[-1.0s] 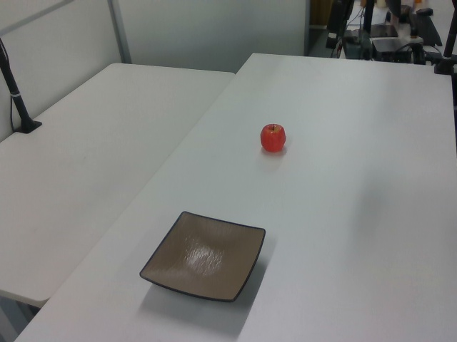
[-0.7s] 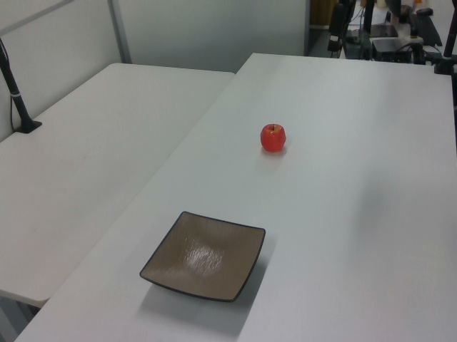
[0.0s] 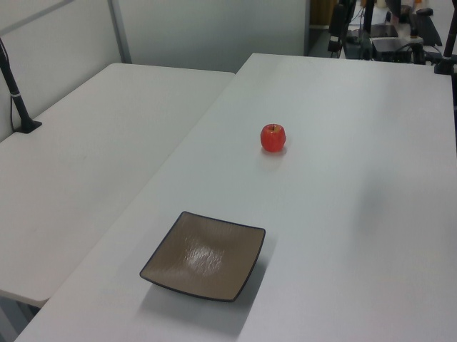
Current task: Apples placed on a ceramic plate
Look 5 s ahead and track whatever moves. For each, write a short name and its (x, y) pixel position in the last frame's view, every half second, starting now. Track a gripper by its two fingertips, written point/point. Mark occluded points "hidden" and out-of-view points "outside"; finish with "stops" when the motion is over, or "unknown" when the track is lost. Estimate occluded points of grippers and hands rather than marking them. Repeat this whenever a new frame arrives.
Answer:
red apple: (273, 138) (273, 138) (273, 138) (273, 138) (273, 138) (273, 138) (273, 138) (272, 139) (271, 136) (284, 91) (295, 81)
black robot gripper: (332, 50)/(333, 33) (331, 53)/(331, 36) (312, 59)/(314, 43) (284, 79)/(286, 63) (269, 110)/(271, 96) (265, 126)/(268, 113) (268, 139)/(271, 127) (269, 150)/(272, 136) (268, 148)/(271, 133) (280, 103)/(283, 87) (292, 94)/(295, 77)

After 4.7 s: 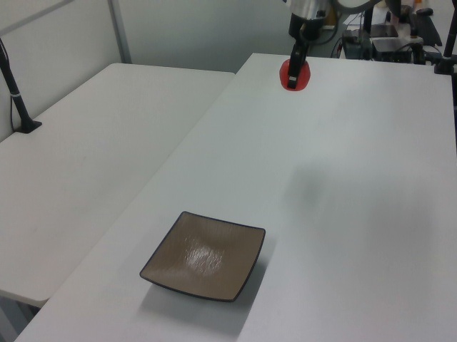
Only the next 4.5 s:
red apple: (295, 75) (295, 88) (265, 133) (236, 194) (221, 229) (210, 247) (204, 250) stops
black robot gripper: (291, 87)/(294, 71) (293, 101)/(295, 84) (262, 148)/(265, 129) (234, 211)/(239, 189) (219, 246)/(225, 222) (212, 263)/(216, 237) (210, 258)/(210, 227) (209, 226)/(210, 196) (260, 123)/(263, 100) (325, 63)/(326, 42)

